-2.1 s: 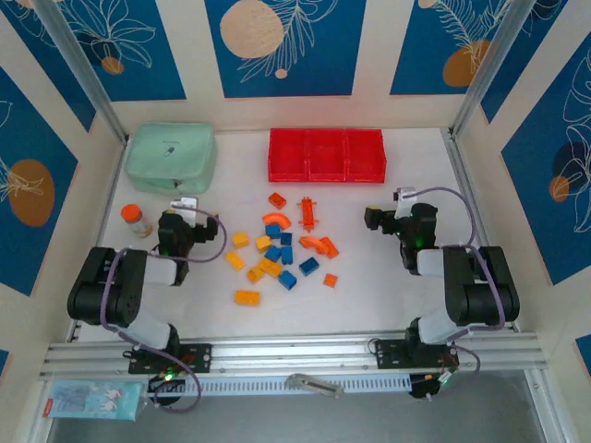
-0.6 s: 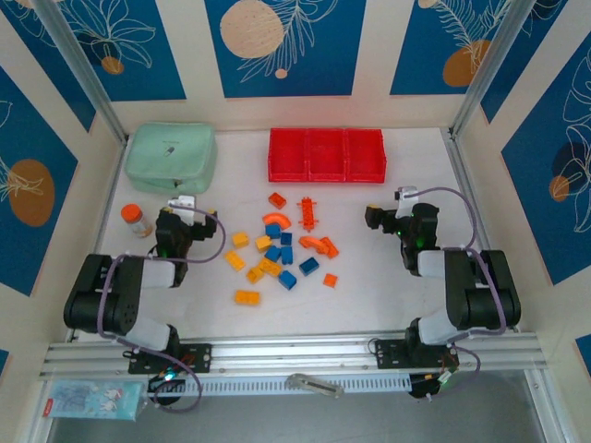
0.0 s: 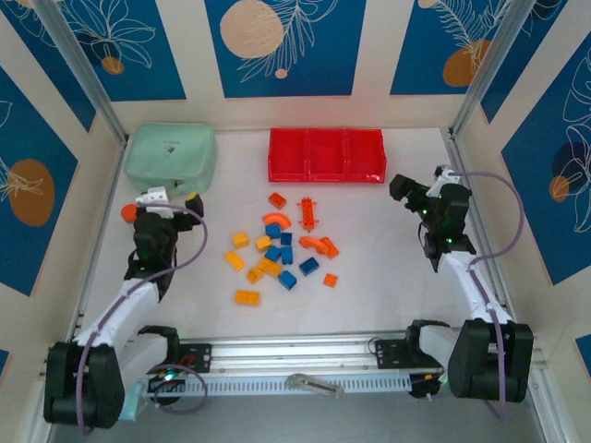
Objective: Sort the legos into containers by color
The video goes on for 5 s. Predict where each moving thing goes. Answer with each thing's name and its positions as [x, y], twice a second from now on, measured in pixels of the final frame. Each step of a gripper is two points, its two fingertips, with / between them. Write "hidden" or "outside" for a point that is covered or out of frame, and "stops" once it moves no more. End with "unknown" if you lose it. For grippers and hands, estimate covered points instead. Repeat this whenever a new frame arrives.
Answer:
orange curved lego: [313, 244] [313, 244] [313, 244] [313, 244] [313, 244] [311, 240] hidden [287, 159] [282, 154] stops
robot's left gripper: [157, 199]/[191, 194] [166, 221]/[195, 209] [212, 241]/[239, 235] [231, 248]/[258, 244] [226, 247]/[254, 242] [222, 244]/[251, 239] [222, 219]/[252, 215] [218, 212]/[248, 207] [224, 215]/[253, 209] [232, 235]/[259, 230] [236, 237]/[263, 232]
robot's right gripper: [400, 178]/[428, 189] [381, 193]/[407, 208] [328, 229]/[358, 230] [311, 247]/[331, 239] [309, 250]/[320, 243] [309, 238]/[312, 236] [297, 174]/[300, 173] [287, 153]/[293, 152] [289, 165]/[304, 161] [302, 208]/[322, 205] [303, 215]/[318, 213]

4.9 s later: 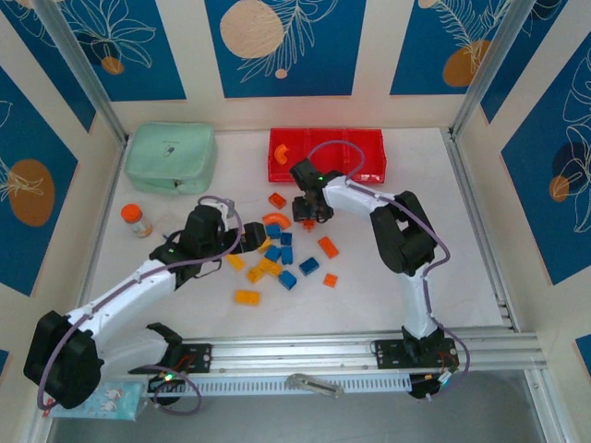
orange lego chassis with axles: [307, 214] [302, 202] [296, 188] [286, 166] [283, 158] stops
robot's left gripper: [235, 236]/[262, 231] [234, 236]/[262, 231] [228, 219]/[256, 214] [221, 210]/[250, 203] [222, 208]/[251, 202] [216, 227]/[243, 220] [214, 239]/[241, 229] [212, 238]/[239, 228] [212, 238]/[239, 228] [218, 230]/[245, 220] [222, 222]/[249, 212]
robot's right gripper: [303, 216]/[320, 214] [306, 213]/[315, 212] [292, 176]/[300, 175] [281, 151]/[294, 148] [282, 160]/[298, 156] [282, 199]/[303, 194] [274, 207]/[295, 199] [271, 201]/[286, 194] [272, 204]/[279, 200] [278, 169]/[286, 166] [287, 156]/[297, 153]

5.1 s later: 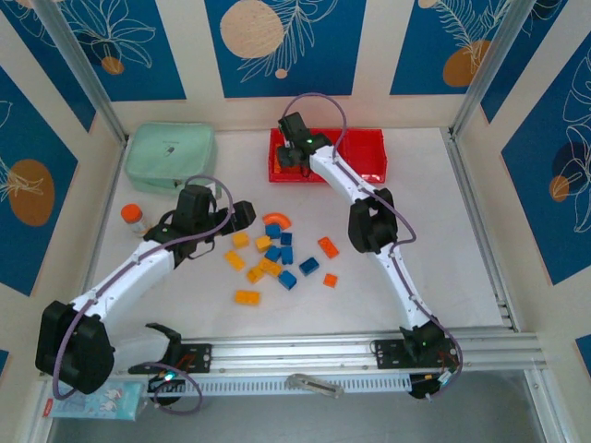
orange arch lego: [277, 220] [277, 220] [277, 220] [277, 220] [277, 220] [283, 220] [297, 220] [308, 219] [306, 211] [303, 203] [300, 189]
robot's left gripper: [222, 221]/[249, 211] [221, 219]/[248, 209] [208, 240]/[235, 230] [205, 244]/[232, 233] [204, 244]/[231, 233] [204, 244]/[231, 233] [205, 245]/[232, 234] [205, 245]/[233, 234] [205, 245]/[233, 234] [206, 245]/[233, 234] [212, 229]/[240, 218]
robot's right gripper: [286, 158]/[299, 154] [276, 166]/[295, 159] [275, 207]/[299, 200] [266, 225]/[290, 213] [263, 220]/[288, 207] [270, 217]/[295, 206] [300, 212]/[324, 207] [301, 224]/[325, 218] [305, 223]/[319, 220] [307, 222]/[316, 220] [296, 173]/[305, 171]

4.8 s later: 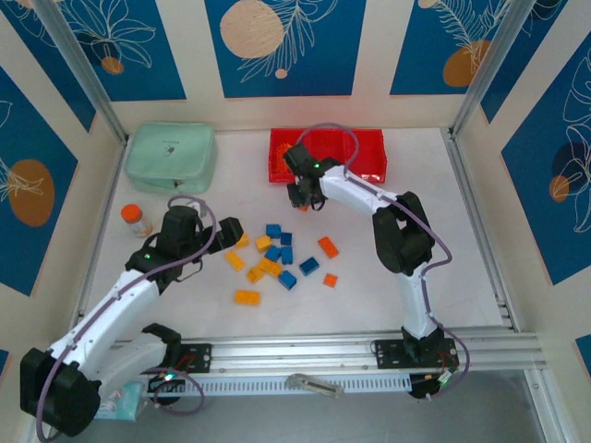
orange arch lego: [302, 198] [297, 174] [294, 160] [295, 162] [295, 162] [295, 162] [295, 162] [295, 162] hidden hidden [295, 162]
long orange lego brick: [328, 246] [328, 246] [328, 246] [328, 246] [328, 246] [328, 246] [328, 246] [326, 242] hidden hidden [286, 159]
robot's left gripper: [209, 238]/[236, 227] [217, 221]/[245, 210] [218, 217]/[246, 207] [224, 218]/[250, 209] [237, 244]/[263, 238] [236, 245]/[261, 237] [236, 246]/[261, 238] [234, 246]/[260, 238] [226, 231]/[252, 221] [225, 223]/[251, 213] [228, 220]/[254, 210]
robot's right gripper: [301, 200]/[310, 198] [293, 161]/[302, 159] [286, 152]/[303, 148] [299, 173]/[322, 170] [323, 243]/[347, 241] [319, 253]/[340, 249] [326, 252]/[338, 249] [325, 246]/[333, 244] [296, 191]/[304, 189] [292, 157]/[300, 156] [286, 158]/[304, 154]

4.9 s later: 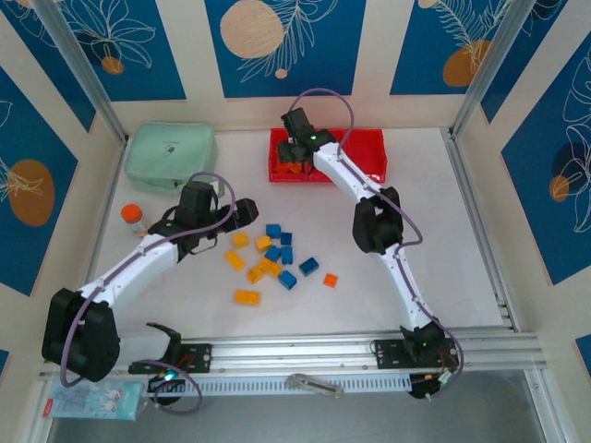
long orange lego brick: [287, 158] [283, 162] [279, 163] stops
square orange lego brick: [330, 280] [330, 280] [330, 280] hidden hidden hidden hidden hidden [284, 167] stops
robot's left gripper: [227, 220]/[253, 210] [230, 226]/[255, 217] [237, 251]/[262, 245] [235, 253]/[260, 246] [236, 254]/[261, 247] [236, 254]/[261, 247] [232, 236]/[259, 230] [224, 224]/[251, 214] [223, 220]/[250, 211] [225, 221]/[250, 212] [238, 250]/[263, 243]
robot's right gripper: [286, 154]/[302, 151] [295, 181]/[318, 177] [319, 255]/[346, 253] [321, 283]/[344, 282] [325, 281]/[340, 281] [328, 279]/[338, 279] [319, 234]/[328, 234] [294, 179]/[303, 178] [283, 147]/[298, 145] [294, 181]/[314, 177] [304, 263]/[329, 259]

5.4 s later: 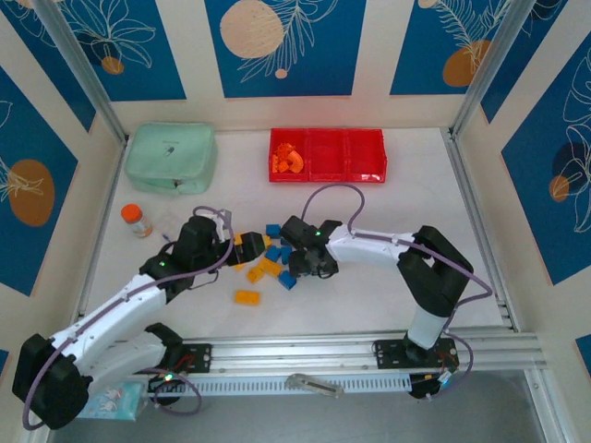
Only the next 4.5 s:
blue lego brick: [308, 266] [308, 266] hidden hidden hidden hidden [331, 151] stops
robot's left gripper: [237, 249]/[263, 242] [237, 250]/[262, 243] [237, 250]/[262, 243] [240, 229]/[266, 221] [236, 216]/[263, 207] [232, 214]/[259, 205] [219, 245]/[245, 237] [209, 265]/[234, 254] stops
robot's right gripper: [301, 270]/[325, 266] [305, 265]/[322, 262] [309, 259]/[324, 256] [317, 189]/[331, 188] [320, 150]/[339, 151] [311, 166]/[334, 165] [295, 237]/[319, 232] [285, 285]/[308, 274] [283, 279]/[296, 271] [292, 255]/[301, 251]

